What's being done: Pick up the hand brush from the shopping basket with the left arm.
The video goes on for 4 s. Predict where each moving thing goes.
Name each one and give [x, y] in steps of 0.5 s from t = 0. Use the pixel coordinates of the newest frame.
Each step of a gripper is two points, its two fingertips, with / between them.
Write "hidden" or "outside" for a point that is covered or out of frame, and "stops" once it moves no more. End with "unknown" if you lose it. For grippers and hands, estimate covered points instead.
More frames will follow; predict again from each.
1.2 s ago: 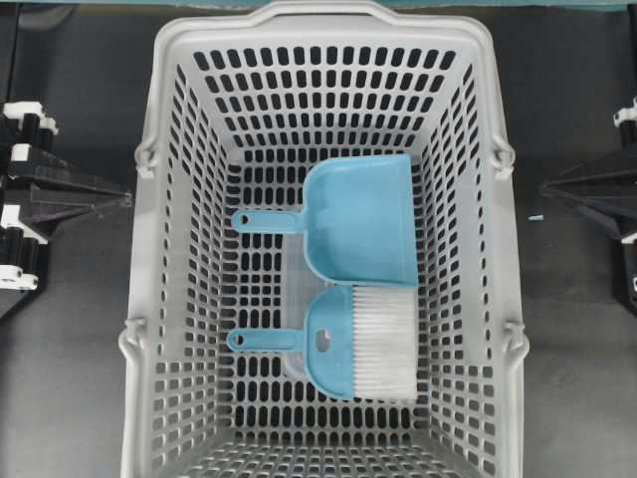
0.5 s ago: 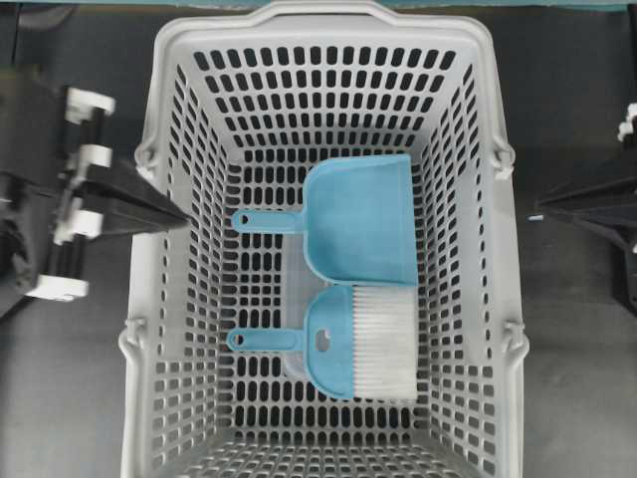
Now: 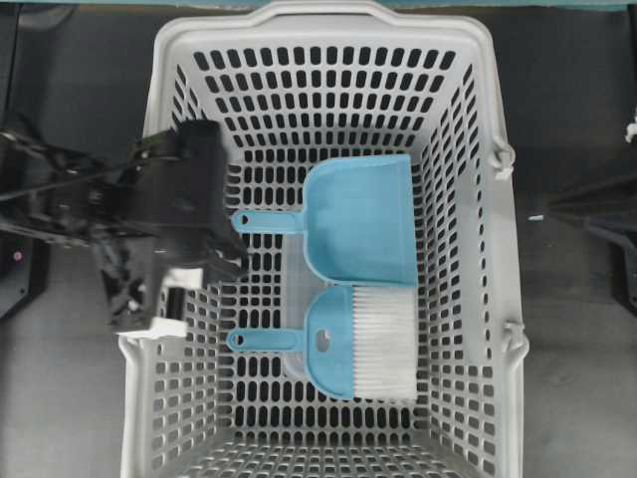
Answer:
blue hand brush with white bristles: [333, 342] [333, 342] [333, 342] [333, 342] [333, 342] [333, 342] [336, 344] [340, 346] [350, 336]
robot's left gripper: [253, 254]/[250, 282] [270, 264]/[266, 342] [276, 292]/[273, 365] [274, 306]/[272, 377] [269, 310]/[267, 377] [274, 313]/[273, 376] [276, 341]/[274, 364] [284, 341]/[283, 365] [284, 328]/[282, 358]
robot's right gripper: [566, 230]/[562, 200] [584, 256]/[570, 170] [597, 257]/[582, 172] [597, 258]/[582, 174] [596, 259]/[581, 174] [594, 260]/[579, 176] [591, 261]/[577, 178] stops

